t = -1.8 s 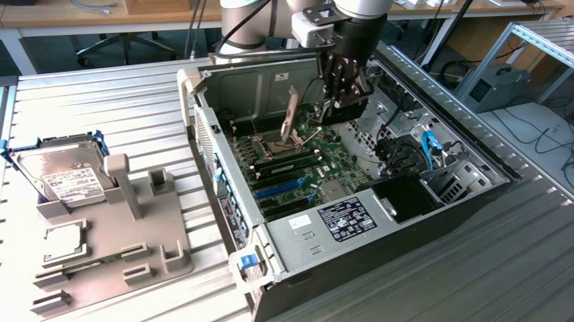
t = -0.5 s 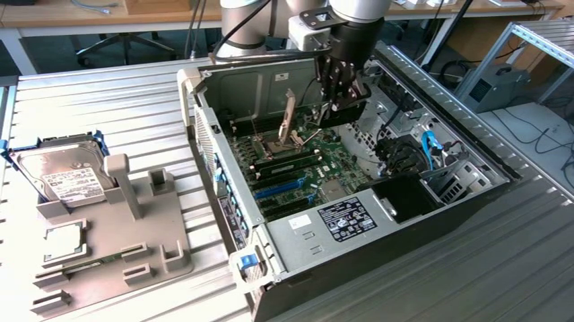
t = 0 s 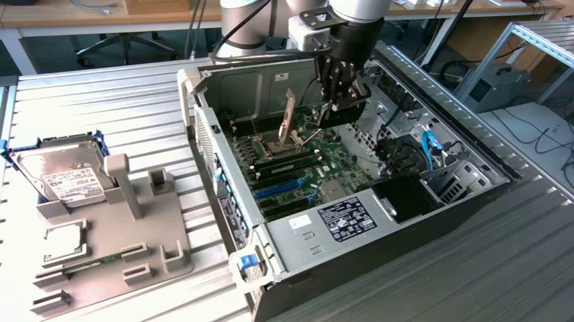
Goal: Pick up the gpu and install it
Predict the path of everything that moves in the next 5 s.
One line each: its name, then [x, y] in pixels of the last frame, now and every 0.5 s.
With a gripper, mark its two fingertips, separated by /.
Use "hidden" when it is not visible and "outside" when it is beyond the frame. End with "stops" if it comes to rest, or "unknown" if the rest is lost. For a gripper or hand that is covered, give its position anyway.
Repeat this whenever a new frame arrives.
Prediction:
graphics card: [324, 117] [319, 119] [315, 123] [310, 127] [309, 129] [307, 132] [305, 134] [305, 136] [304, 137] [305, 140] [306, 142]
gripper: [327, 109]/[331, 116] [325, 110]/[330, 116] [317, 114]/[322, 120] [312, 119]/[316, 126] [310, 124]/[314, 131] [309, 125]/[313, 132] [308, 127]/[312, 134] [307, 128]/[312, 135] [307, 130]/[311, 137] [308, 132]/[312, 139] [309, 135]/[313, 142]

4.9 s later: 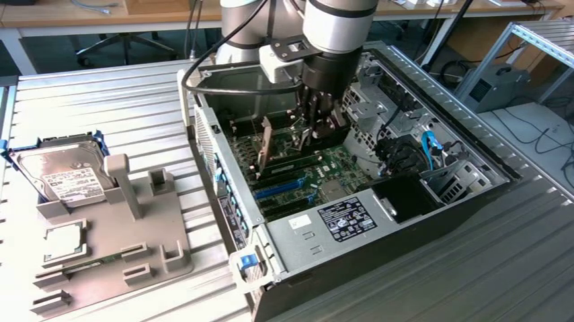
graphics card: [306, 141] [305, 144] [305, 146] [305, 147] [304, 147] [304, 148] [304, 149] [304, 150] stops
gripper: [308, 134]/[313, 141] [309, 136]/[313, 143] [308, 138]/[313, 146] [308, 140]/[312, 147] [308, 140]/[312, 148] [307, 142]/[312, 149] [307, 142]/[312, 150] stops

